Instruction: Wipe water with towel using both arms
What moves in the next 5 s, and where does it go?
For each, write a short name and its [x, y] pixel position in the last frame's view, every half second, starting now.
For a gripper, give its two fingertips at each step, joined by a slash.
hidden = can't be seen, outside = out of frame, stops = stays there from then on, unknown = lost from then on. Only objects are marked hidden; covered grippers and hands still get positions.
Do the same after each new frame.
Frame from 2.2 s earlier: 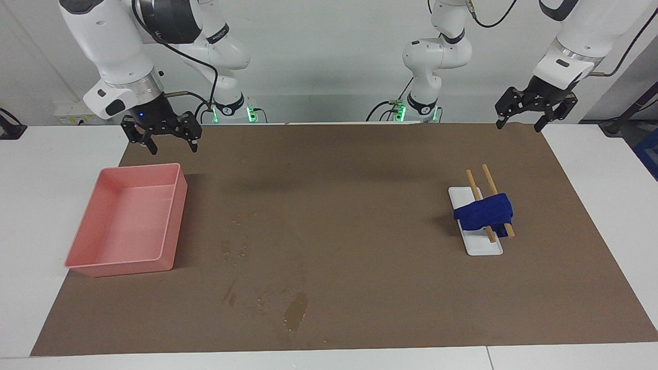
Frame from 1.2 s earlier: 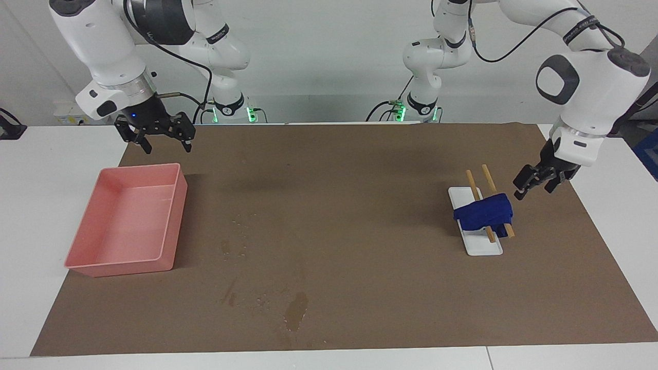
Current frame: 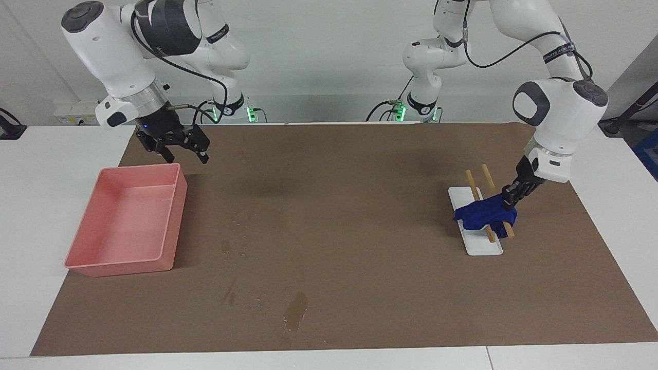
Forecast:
blue towel: [486, 214] [485, 211] [440, 197] [395, 182] [350, 168] [321, 167] [313, 162] [313, 162] [299, 163] [268, 164] [246, 167]
left gripper: [171, 162]/[205, 163] [175, 163]/[209, 162] [214, 166]/[239, 161] [252, 169]/[269, 159] [291, 173]/[299, 157] [309, 167]/[313, 156] [313, 160]/[317, 155] [314, 159]/[317, 155] [304, 160]/[307, 156] [276, 159]/[280, 154] [254, 158]/[259, 155]
right gripper: [506, 205]/[511, 203] [503, 201]/[508, 200] [457, 184]/[462, 184] [410, 167]/[416, 168] [364, 151]/[369, 152] [337, 141]/[342, 143] [328, 133]/[334, 136] [326, 131]/[333, 136] [348, 141]/[354, 146] [390, 157]/[402, 154] [432, 153]/[460, 148]

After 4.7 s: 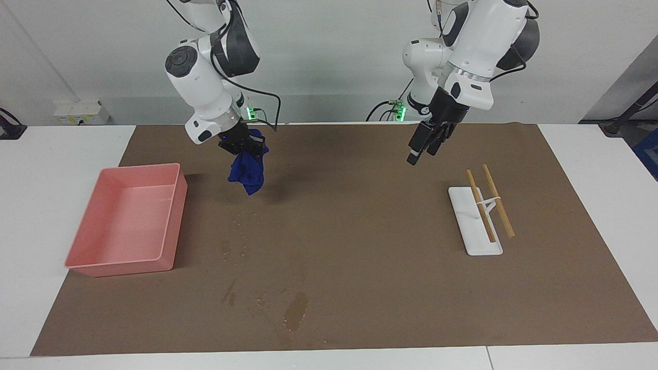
blue towel: [248, 164] [244, 170] [247, 184] [244, 194] [233, 207] [226, 228] [226, 256] [229, 277] [233, 286] [238, 271] [246, 243]
left gripper: [256, 156]/[261, 152] [252, 161]/[257, 158] [252, 178]/[258, 175] [246, 189]/[252, 186] [233, 202]/[239, 198] [225, 223]/[231, 220] [224, 249]/[230, 247] [226, 268]/[233, 266] [230, 275]/[236, 273] [238, 259]/[244, 257] [250, 231]/[255, 227]
right gripper: [411, 163]/[432, 154] [450, 144]/[485, 142] [477, 126]/[515, 129] [486, 122]/[524, 125] stops

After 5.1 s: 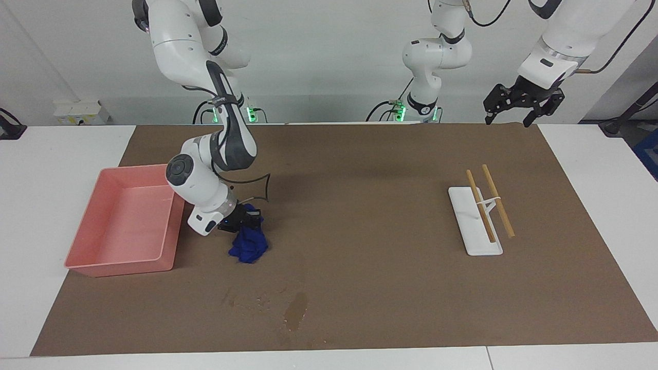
blue towel: [248, 238] [245, 226] [243, 214] [238, 229] [227, 254] [197, 243] [157, 198] [126, 185] [129, 198] [132, 202] [142, 207]
left gripper: [252, 226]/[257, 222] [247, 216]/[253, 213] [242, 207]/[248, 204] [235, 224]/[241, 221] [226, 247]/[232, 244] [196, 234]/[203, 230] [153, 187]/[160, 183] [119, 174]/[127, 171] [123, 185]/[131, 183] [124, 183]/[138, 180] [125, 168]/[160, 162]

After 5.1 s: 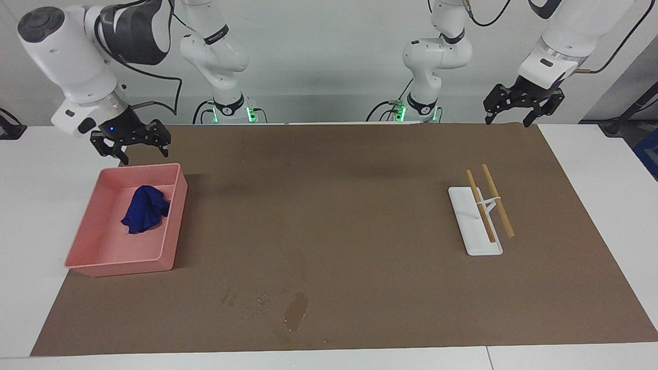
left gripper: [125, 163]/[167, 156] [142, 134]/[183, 126] [149, 123]/[190, 116] [150, 125]/[191, 118] [152, 129]/[192, 120] [149, 136]/[190, 126] [145, 142]/[187, 132] [145, 143]/[187, 134] [145, 144]/[187, 135] [141, 144]/[183, 136] [139, 143]/[181, 135]

